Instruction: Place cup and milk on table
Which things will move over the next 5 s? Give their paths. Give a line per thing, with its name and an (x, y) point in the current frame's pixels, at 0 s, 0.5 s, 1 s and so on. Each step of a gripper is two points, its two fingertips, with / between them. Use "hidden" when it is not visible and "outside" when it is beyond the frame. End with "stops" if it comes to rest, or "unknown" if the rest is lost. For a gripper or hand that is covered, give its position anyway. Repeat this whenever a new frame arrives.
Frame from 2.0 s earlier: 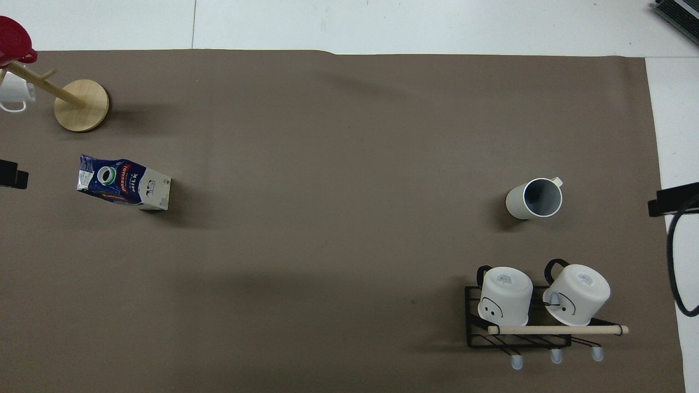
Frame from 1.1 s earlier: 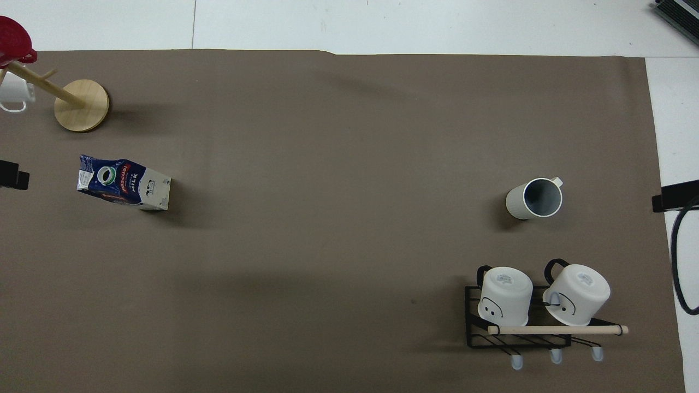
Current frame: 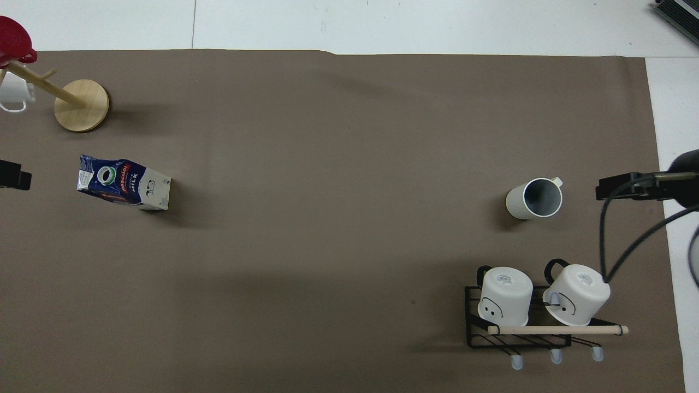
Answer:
white cup with grey interior: (534, 199) (534, 199) (534, 199) (534, 199) (533, 199) (532, 198) (518, 193) (483, 188) (447, 188) hidden hidden
right gripper: (596, 186)/(597, 200) (532, 179)/(533, 192) (514, 182)/(517, 196) (510, 189)/(515, 200) (509, 194)/(514, 203) (510, 194)/(514, 201) (497, 186)/(501, 194) (461, 179)/(465, 187) (416, 182)/(420, 190) (384, 195)/(388, 202) (375, 201)/(380, 208)

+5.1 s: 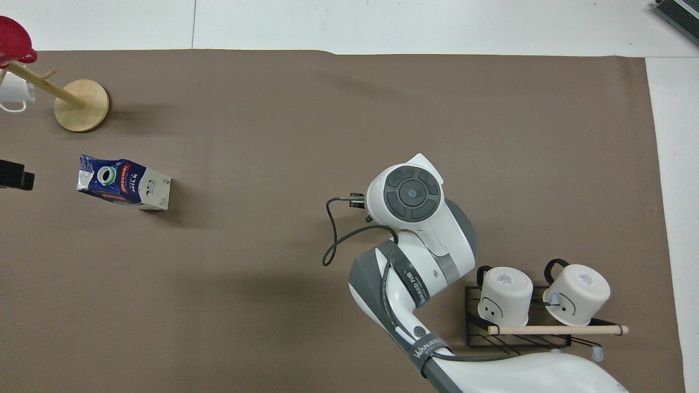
blue and white milk carton: (124, 183) (124, 183) (124, 183) (124, 183) (124, 183) (124, 183) (124, 183) (124, 183) (123, 181) (144, 175) (253, 182)
left gripper: (34, 175)/(32, 189) (34, 175)/(32, 189) (52, 170)/(50, 185) (85, 161)/(83, 176) (114, 155)/(112, 168) (131, 157)/(129, 169) (136, 162)/(134, 174) (134, 161)/(132, 173) (130, 160)/(128, 171) (152, 155)/(150, 167) (271, 160)/(270, 172)
right gripper: (375, 202)/(379, 209) (375, 201)/(379, 211) (370, 196)/(374, 208) (372, 188)/(374, 201) (434, 183)/(435, 197) (535, 185)/(536, 200) (593, 182)/(594, 197) (621, 184)/(622, 199) (625, 191)/(626, 206) (627, 200)/(628, 215) (630, 200)/(631, 215)

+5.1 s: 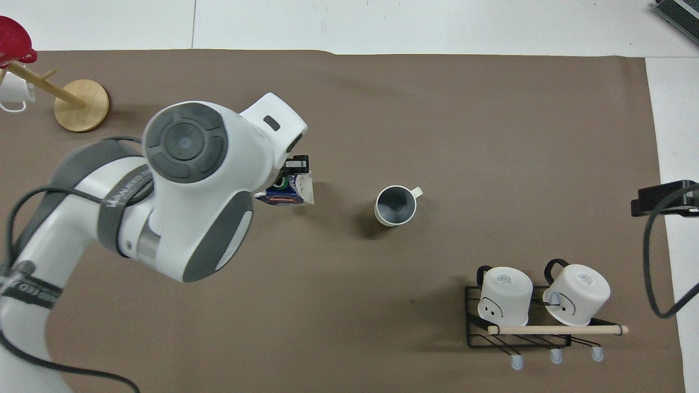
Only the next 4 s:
blue and white milk carton: (285, 183) (329, 194) (337, 193) (345, 198) stops
left gripper: (306, 162)/(305, 174) (352, 175)/(350, 187) (359, 175)/(356, 187) (369, 178)/(367, 191) (368, 166)/(367, 182) (246, 153)/(246, 172) (127, 144)/(125, 163) (61, 148)/(60, 164) (50, 155)/(49, 171)

